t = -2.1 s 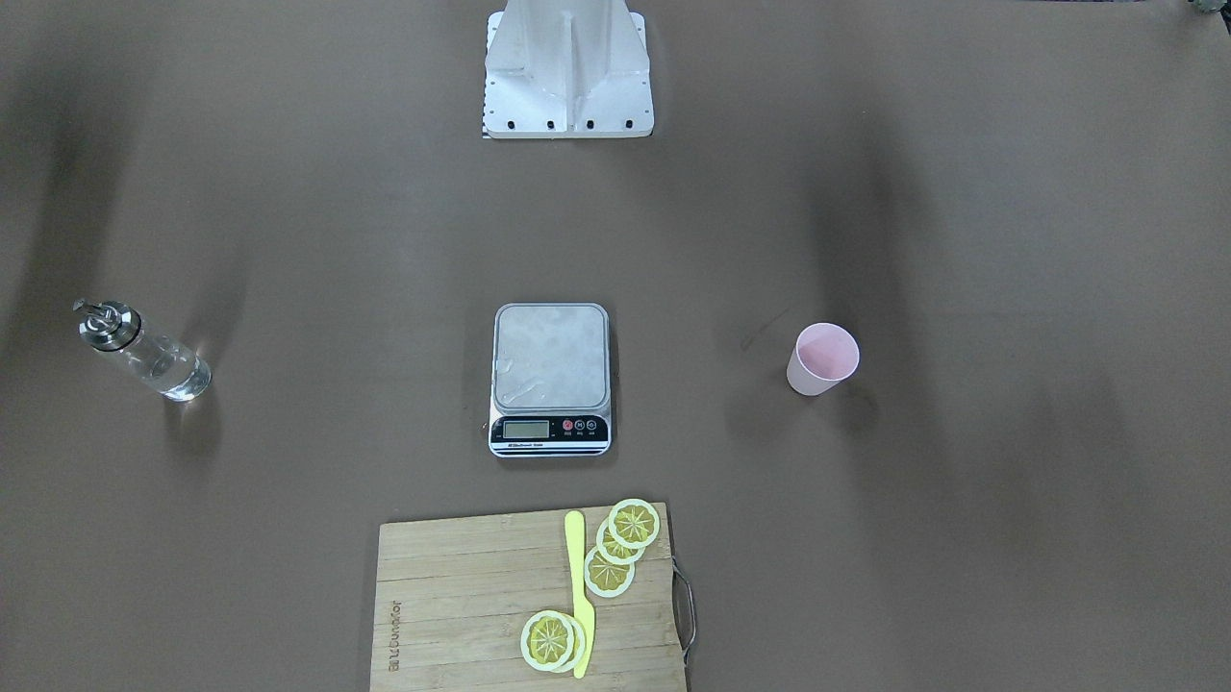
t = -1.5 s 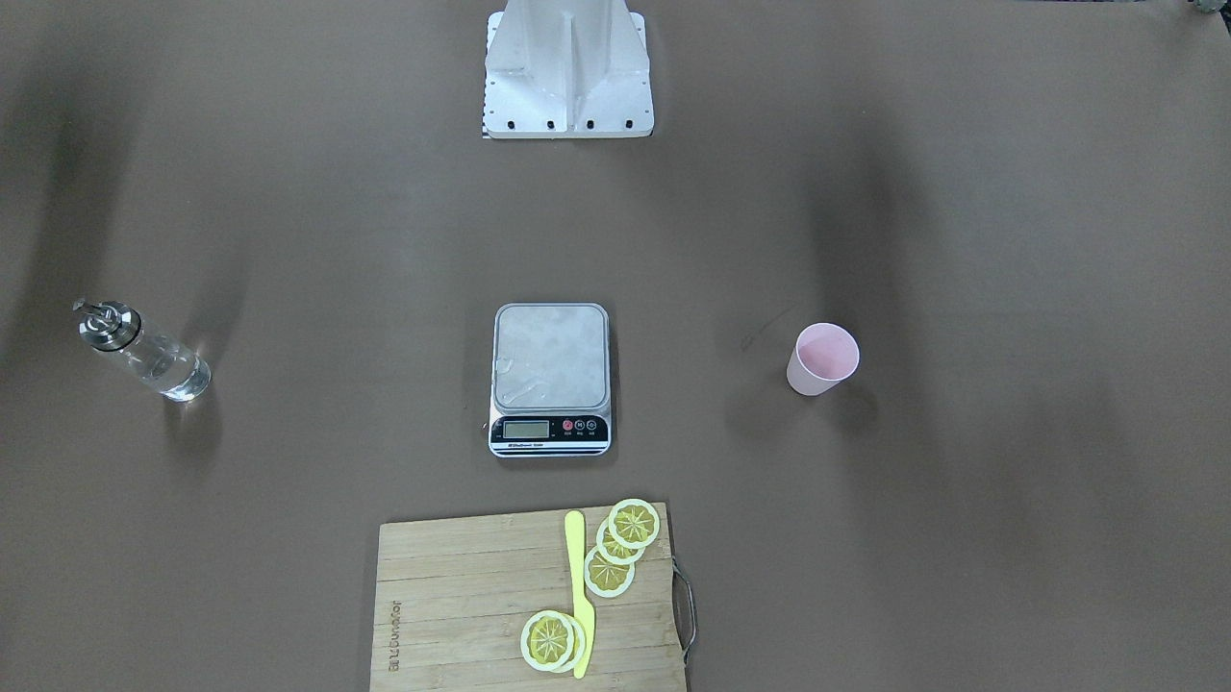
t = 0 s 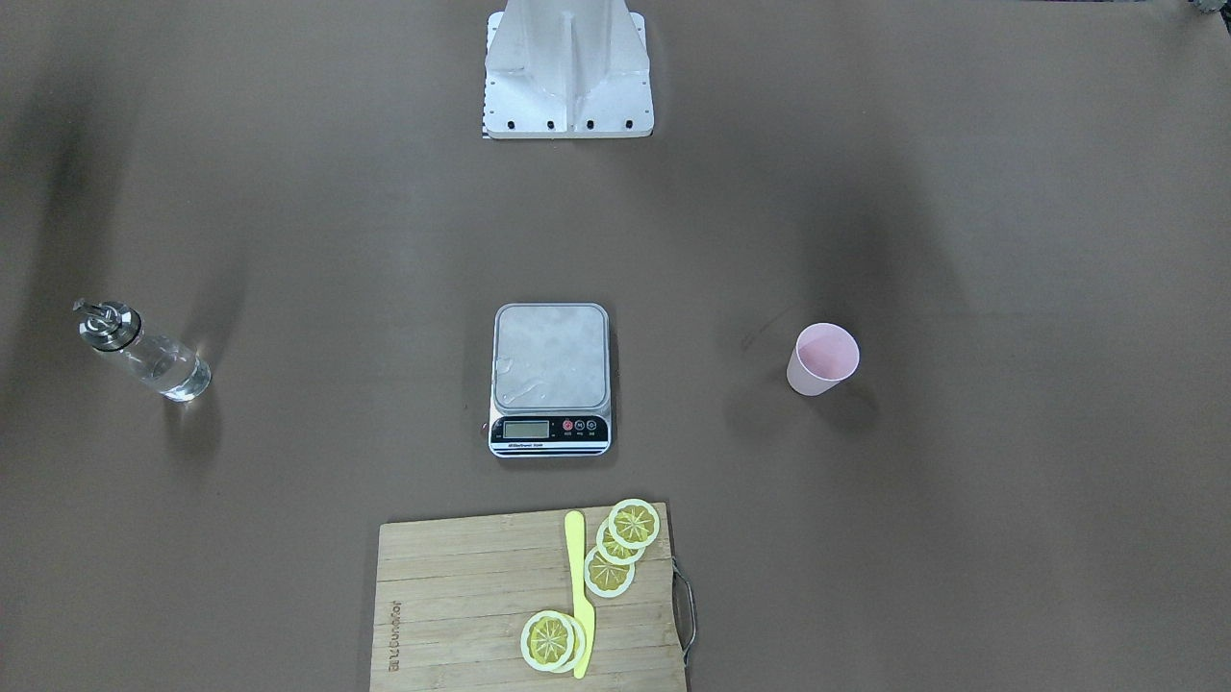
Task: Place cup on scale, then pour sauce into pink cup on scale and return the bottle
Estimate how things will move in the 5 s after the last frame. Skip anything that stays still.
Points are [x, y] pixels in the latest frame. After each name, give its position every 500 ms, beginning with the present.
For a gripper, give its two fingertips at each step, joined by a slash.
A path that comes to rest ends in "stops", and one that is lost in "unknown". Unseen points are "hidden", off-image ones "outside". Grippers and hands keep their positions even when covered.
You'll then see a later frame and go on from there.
pink plastic cup: [821, 359] [821, 359] [821, 359] [821, 359] [821, 359] [821, 359] [819, 359] [806, 358] [739, 351] [673, 343] [619, 339]
robot's left gripper: outside outside [1173, 351]/[1092, 317] [985, 347]/[915, 329] [916, 350]/[853, 335] [872, 362]/[840, 355] [858, 368]/[842, 364] [843, 366]/[842, 366] [798, 373]/[796, 373] [720, 359]/[718, 359] [636, 331]/[635, 331]

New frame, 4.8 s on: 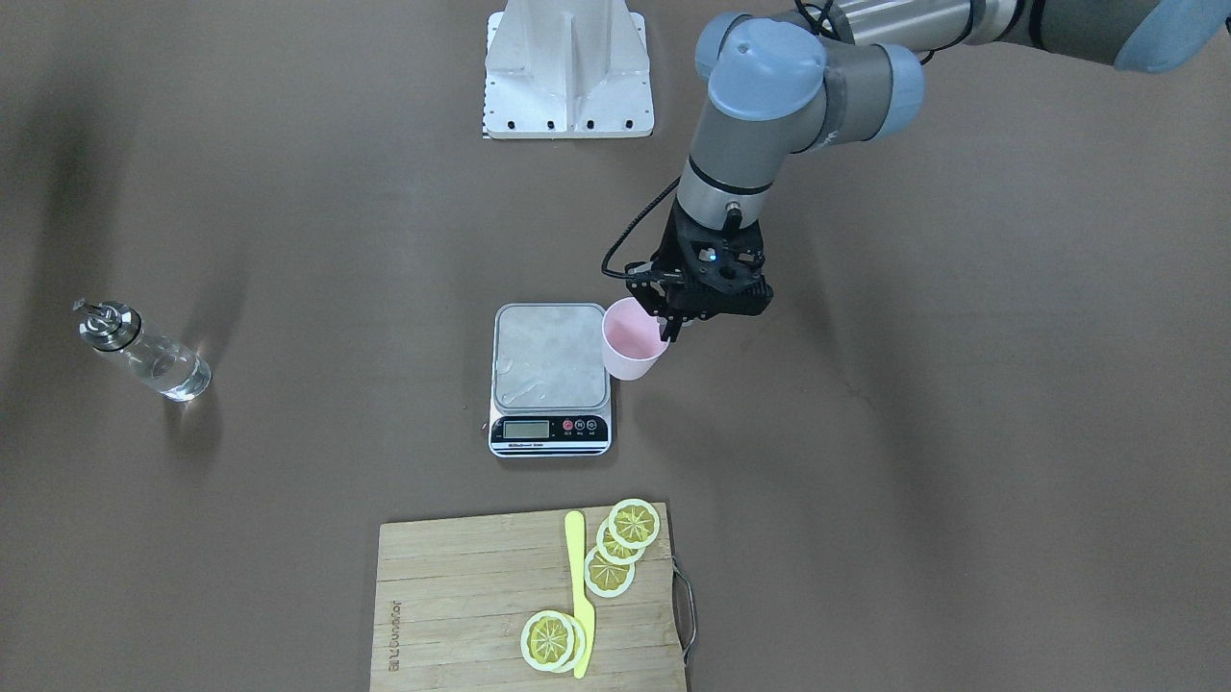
pink plastic cup: [633, 338] [599, 340] [566, 341] [540, 342] stops
robot's left gripper: [668, 341]/[666, 341] [591, 331]/[590, 331] [567, 337]/[565, 337] [571, 339]/[570, 339] [570, 339]/[569, 339] [594, 338]/[546, 334] [623, 339]/[544, 328] [747, 343]/[663, 325] [994, 384]/[899, 355] outside/[1172, 371] outside

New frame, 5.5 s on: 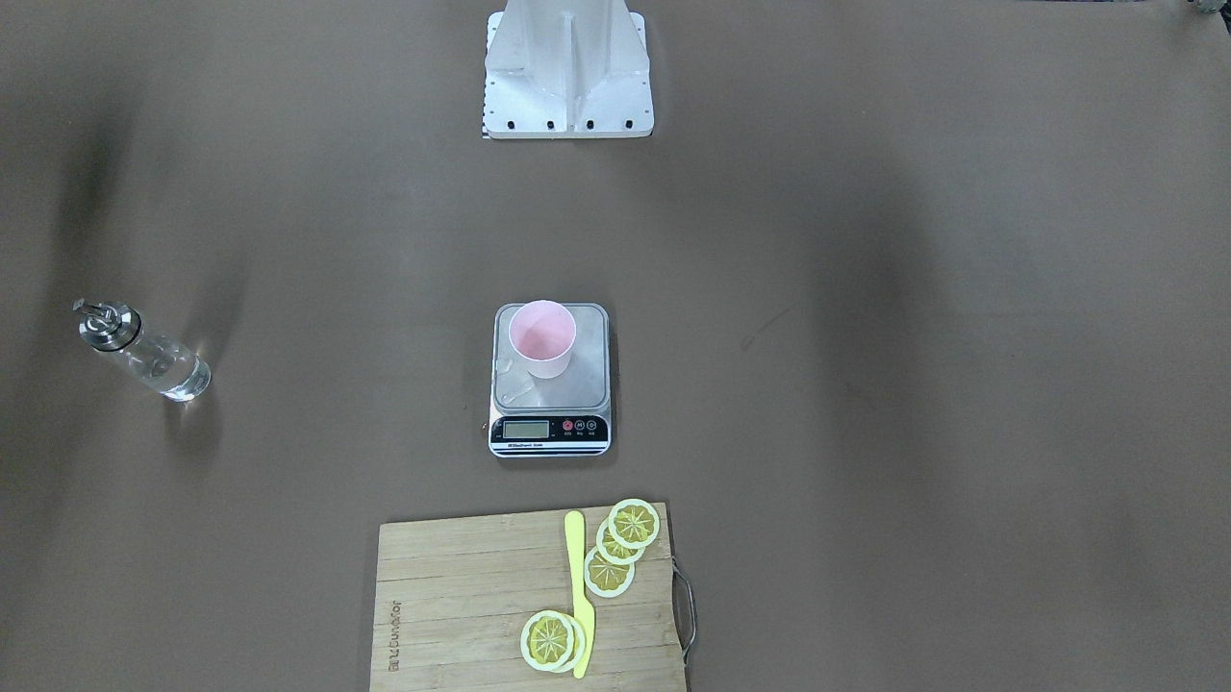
robot's right gripper: outside outside [49, 278]/outside [100, 308]/[41, 363] [138, 332]/[82, 387] [165, 342]/[111, 398] [189, 346]/[136, 402] [196, 342]/[144, 398] [200, 346]/[157, 394] [210, 353]/[176, 393] [206, 357]/[172, 398]

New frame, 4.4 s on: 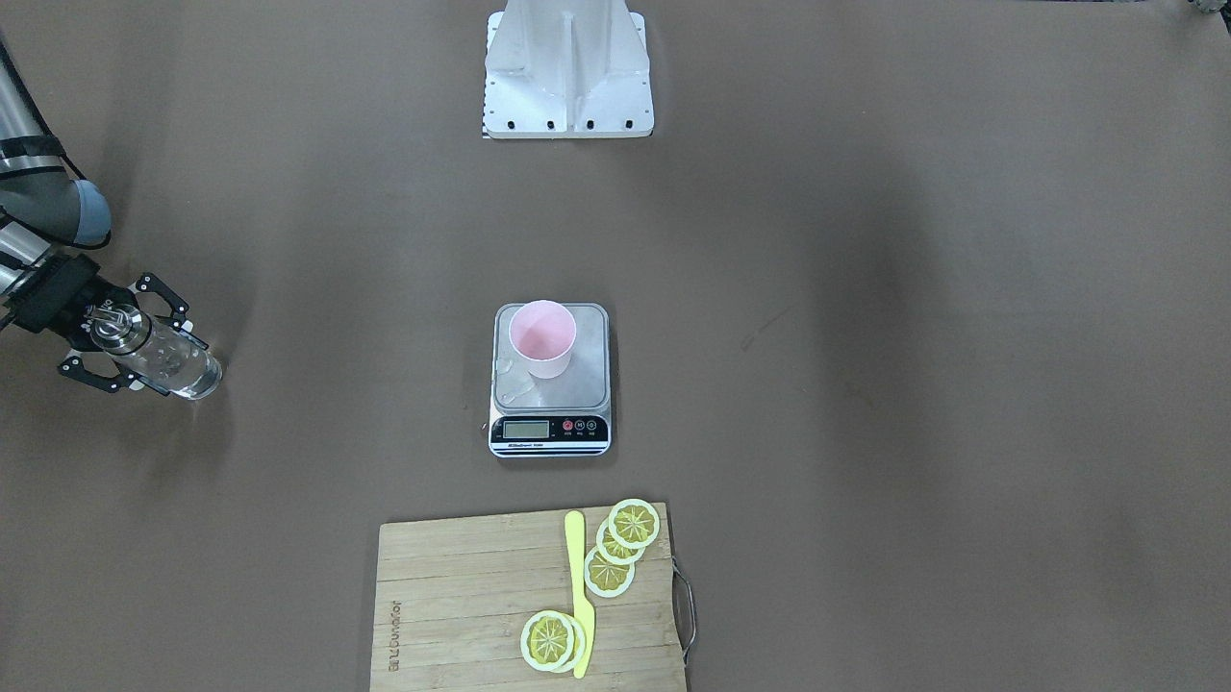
clear glass bottle with metal spout: [160, 354] [158, 360] [153, 366] [139, 373] [164, 365] [189, 358] [215, 350] [253, 340] [291, 329] [328, 315] [365, 301]
robot's right gripper: [207, 352]/[173, 392] [209, 356]/[176, 396] [193, 365]/[158, 406] [188, 372]/[148, 414] [202, 363]/[157, 405] [216, 365]/[167, 402] [234, 350]/[182, 385] [262, 343]/[214, 372] [291, 326]/[249, 352] [320, 295]/[282, 318] [350, 278]/[318, 298]

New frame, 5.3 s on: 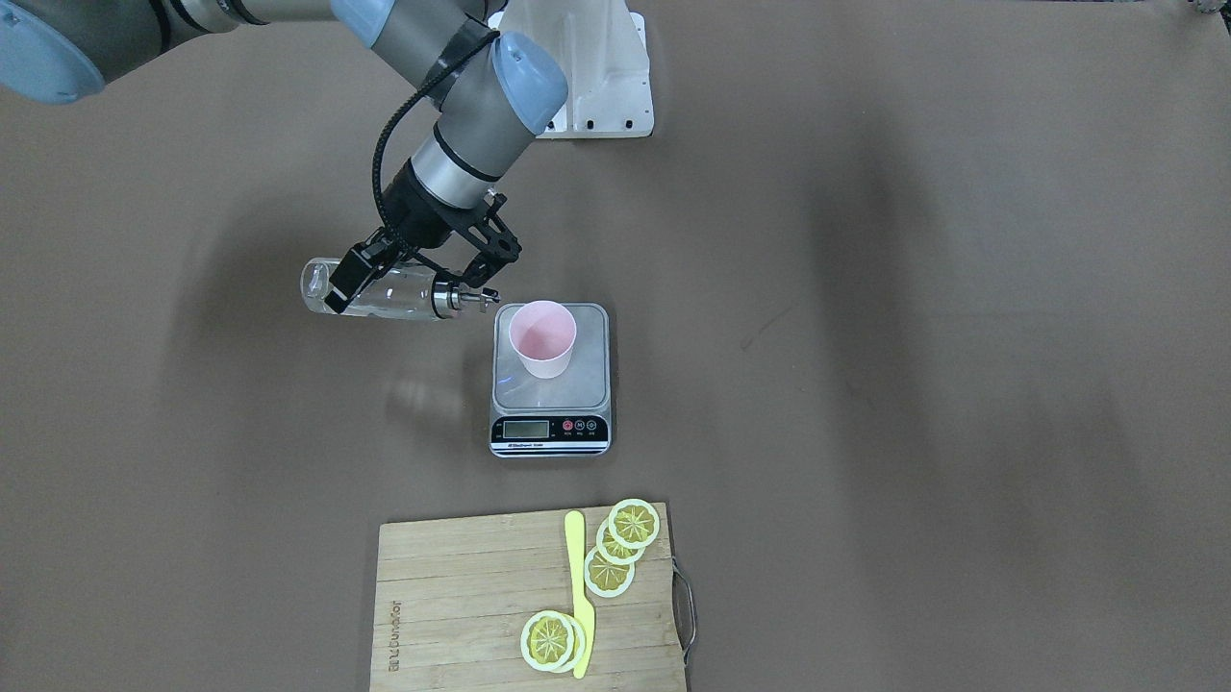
clear glass bottle with metal spout: [390, 290] [389, 275] [396, 272] [403, 271] [406, 264] [410, 269] [415, 275] [402, 271] [363, 255] [275, 274] [187, 294]
robot's right gripper: [364, 287]/[334, 307] [358, 264]/[329, 284] [361, 266]/[334, 286] [373, 264]/[350, 284] [370, 253]/[347, 273] [371, 251]/[348, 272] [385, 266]/[360, 286] [375, 262]/[344, 281] [351, 260]/[306, 281] [293, 311]/[239, 340] [219, 314]/[166, 353]

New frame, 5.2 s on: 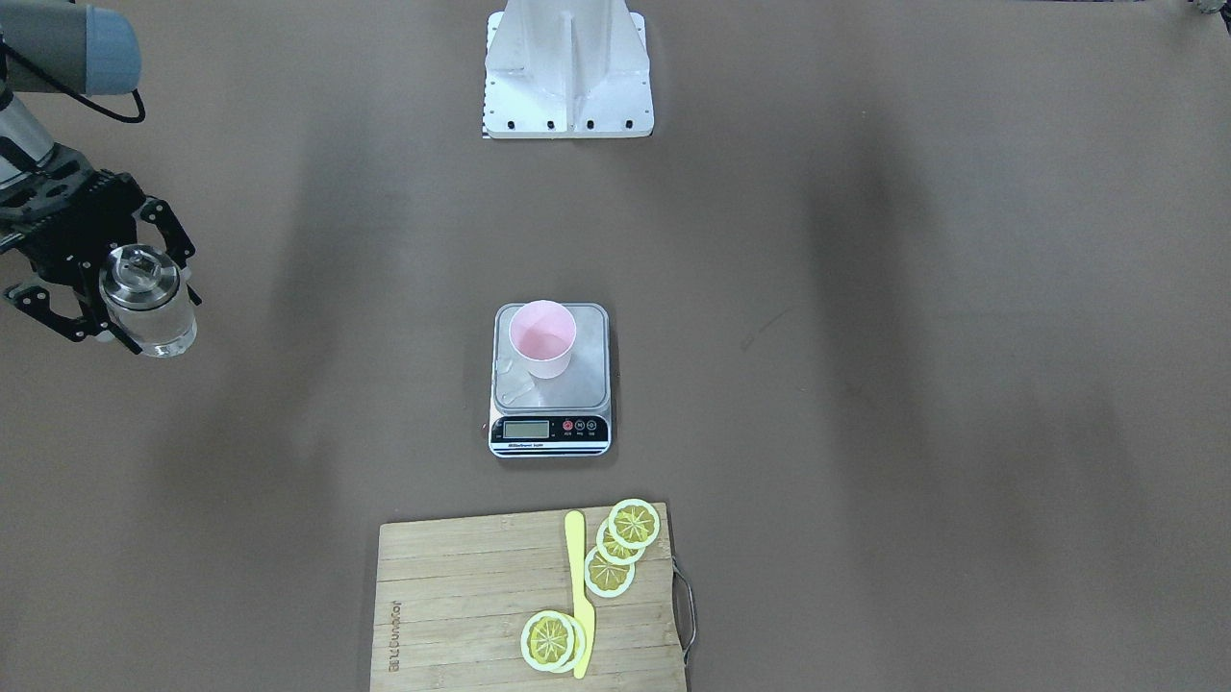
clear glass bottle with metal spout: [150, 302] [127, 315] [105, 328] [113, 335] [148, 336] [183, 338] [202, 340] stops
robot's right gripper: [193, 306]/[141, 347] [168, 308]/[120, 352] [154, 336]/[110, 379] [153, 335]/[114, 378] [181, 336]/[144, 377] [226, 336]/[193, 378] [247, 340]/[215, 380] [248, 344]/[216, 384] [249, 344]/[213, 387] [247, 334]/[200, 391] [240, 330]/[192, 387]

